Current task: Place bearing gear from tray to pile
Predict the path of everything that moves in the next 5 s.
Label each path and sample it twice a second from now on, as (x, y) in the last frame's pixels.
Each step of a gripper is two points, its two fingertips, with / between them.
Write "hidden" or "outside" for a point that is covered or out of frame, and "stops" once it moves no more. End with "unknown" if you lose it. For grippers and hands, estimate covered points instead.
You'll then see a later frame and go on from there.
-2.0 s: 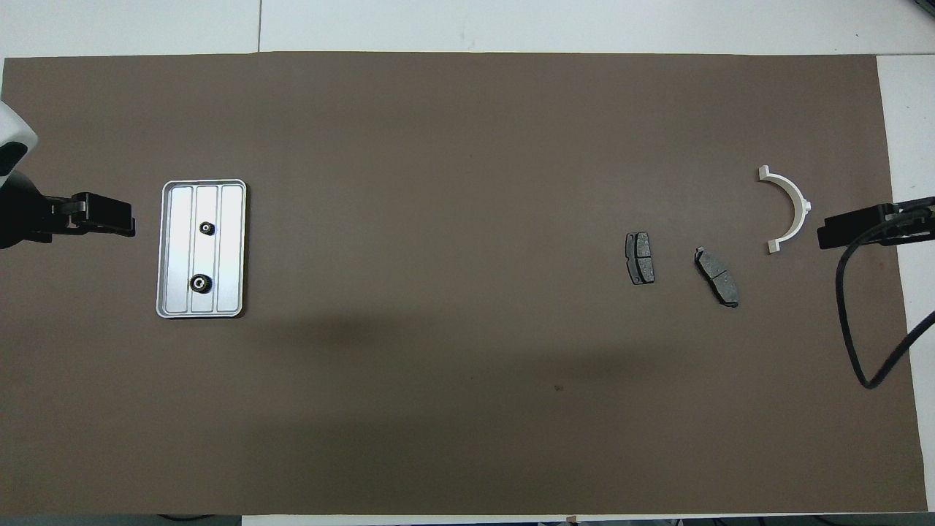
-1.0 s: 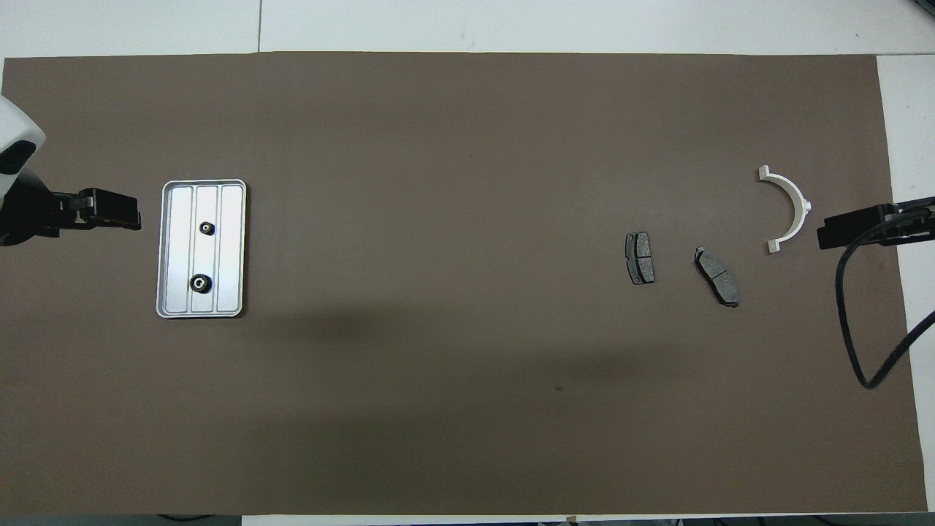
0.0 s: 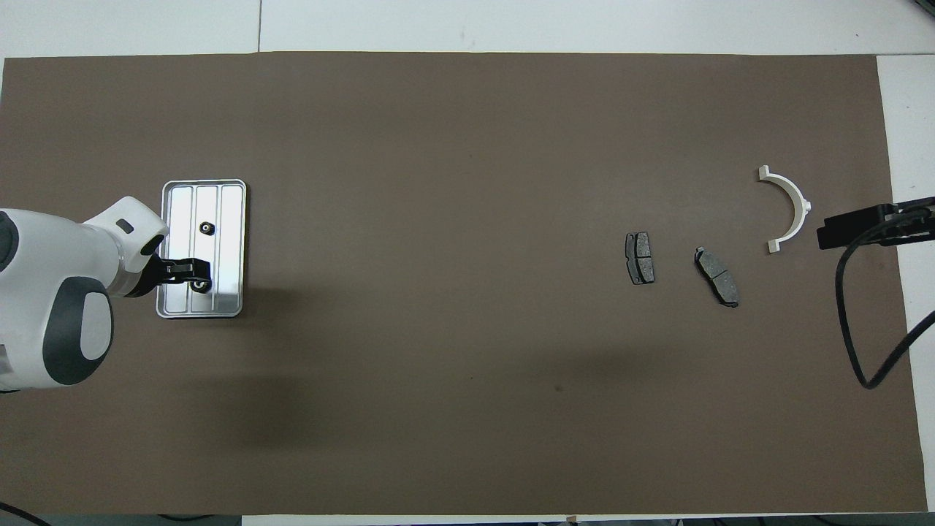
larger black bearing gear: (200, 283) (200, 283) (200, 283) (200, 283) (200, 283) hidden hidden hidden hidden hidden (425, 267)
robot's left gripper: (200, 272)/(155, 276) (215, 277)/(177, 280) (209, 278)/(176, 282) (212, 278)/(179, 281) (210, 277)/(191, 279) (218, 265)/(199, 268) (348, 252)/(328, 259) (437, 255)/(420, 263) (432, 256)/(415, 263) (436, 255)/(406, 269) (341, 230)/(286, 249)
robot's right gripper: (912, 230)/(826, 238) (912, 227)/(826, 235) (895, 222)/(809, 233) (893, 222)/(807, 233) (883, 224)/(797, 236) (883, 224)/(797, 236) (880, 225)/(795, 237) (878, 227)/(793, 239) (870, 229)/(786, 240) (779, 239)/(699, 234) (683, 249)/(612, 233)

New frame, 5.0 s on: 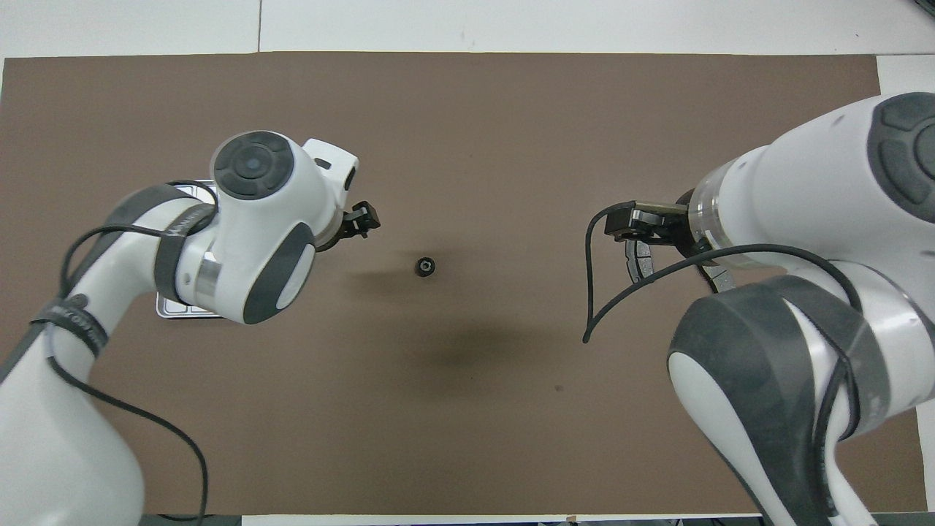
smaller black bearing gear: hidden (207, 228) (207, 228) (207, 228) (207, 228) (207, 228) (207, 228) (207, 227) (191, 214) (188, 212) hidden
robot's left gripper: (329, 230)/(274, 248) (234, 227)/(178, 236) (219, 222)/(177, 228) (216, 220)/(183, 225) (214, 220)/(187, 225) (216, 221)/(189, 226) (215, 222)/(193, 226) (211, 223)/(197, 226) (197, 209)/(184, 212) stops
robot's right gripper: (675, 249)/(605, 232) (569, 262)/(512, 237) (481, 278)/(432, 251) (457, 276)/(414, 249) (454, 281)/(412, 255) (446, 286)/(405, 259) (445, 285)/(404, 258) (441, 281)/(407, 260) (438, 278)/(410, 260) (431, 271)/(414, 259) (445, 264)/(430, 254)

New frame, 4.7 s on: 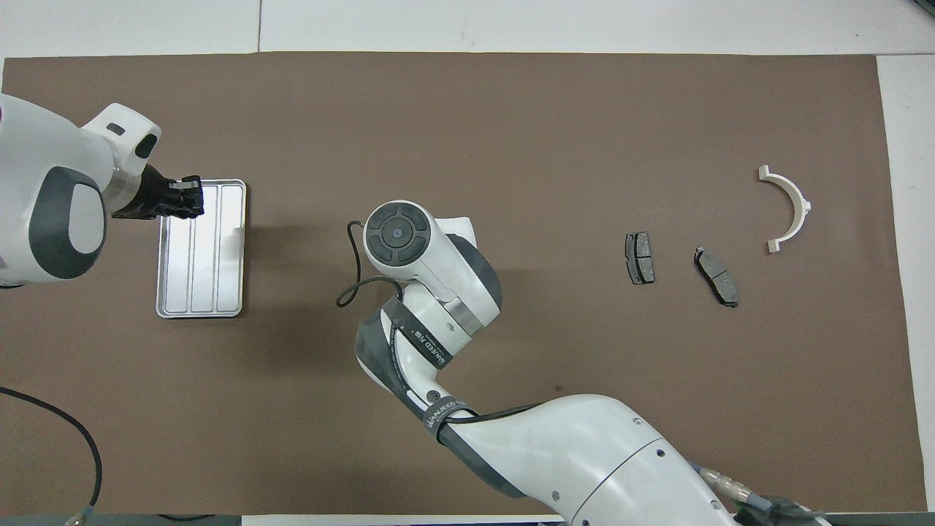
smaller black bearing gear: (188, 212) hidden hidden hidden hidden hidden (430, 259) (430, 259) (430, 259) (430, 259) hidden
robot's left gripper: (196, 206)/(182, 210) (204, 205)/(191, 210) (314, 211)/(300, 217) (422, 239)/(410, 245) (432, 249)/(421, 255) (436, 248)/(415, 261) (343, 199)/(291, 232) (200, 215)/(131, 243) (152, 237)/(79, 261) (152, 232)/(79, 253) (143, 224)/(69, 238)
robot's right gripper: (431, 270)/(415, 259) (473, 242)/(456, 232) (614, 194)/(588, 192) (721, 166)/(697, 168) (704, 173)/(684, 175) (694, 175)/(675, 177) (693, 174)/(672, 177) (692, 181)/(641, 184) (589, 227)/(534, 210) (495, 269)/(447, 239) (460, 269)/(418, 239)

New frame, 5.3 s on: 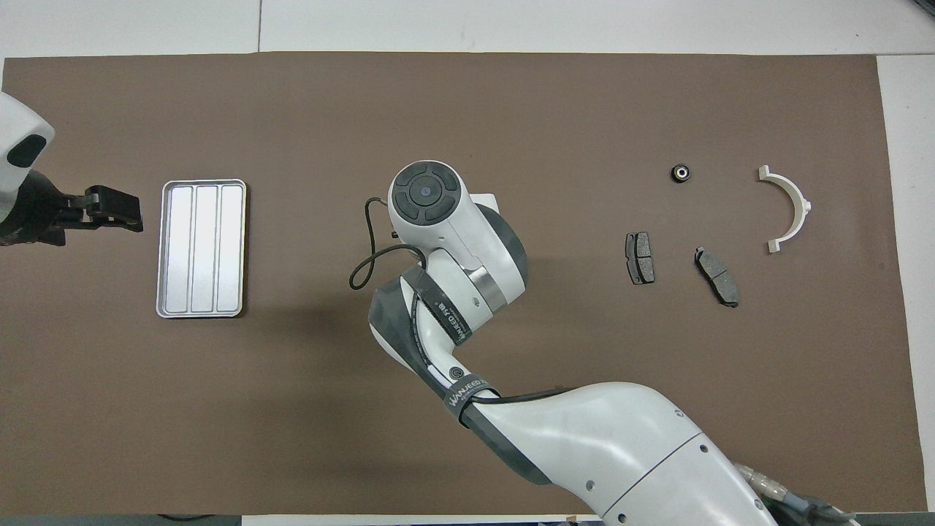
robot's right gripper: (457, 267)/(415, 239) (455, 273)/(414, 246) (450, 267)/(420, 248) (435, 257)/(422, 248) (439, 258)/(429, 251) (530, 200)/(516, 196) (690, 150)/(675, 151) (738, 156)/(725, 158) (729, 157)/(716, 160) (726, 159)/(713, 162) (744, 152)/(695, 161)

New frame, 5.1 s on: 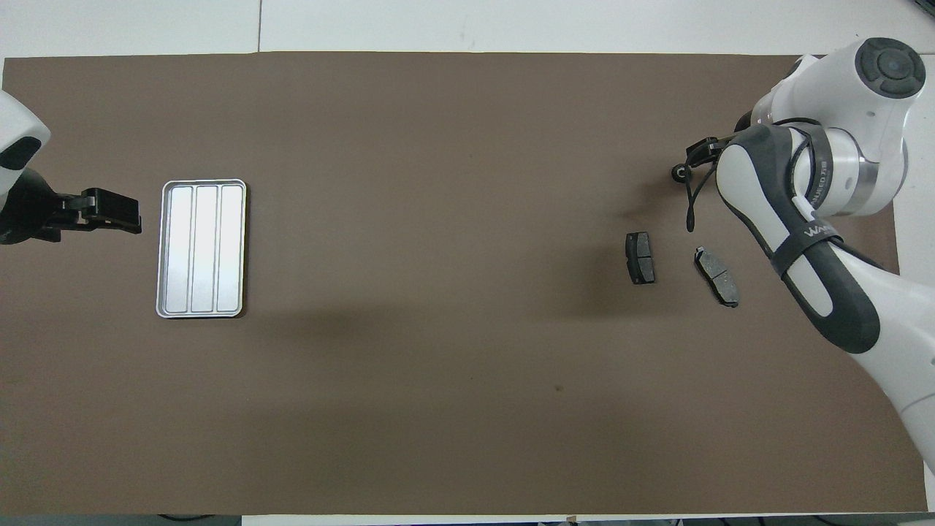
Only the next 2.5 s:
robot's right gripper: (748, 151)/(695, 160) (805, 156)/(738, 169) (879, 205)/(799, 219) (919, 241)/(833, 248) (908, 246)/(823, 251) (907, 246)/(822, 251)

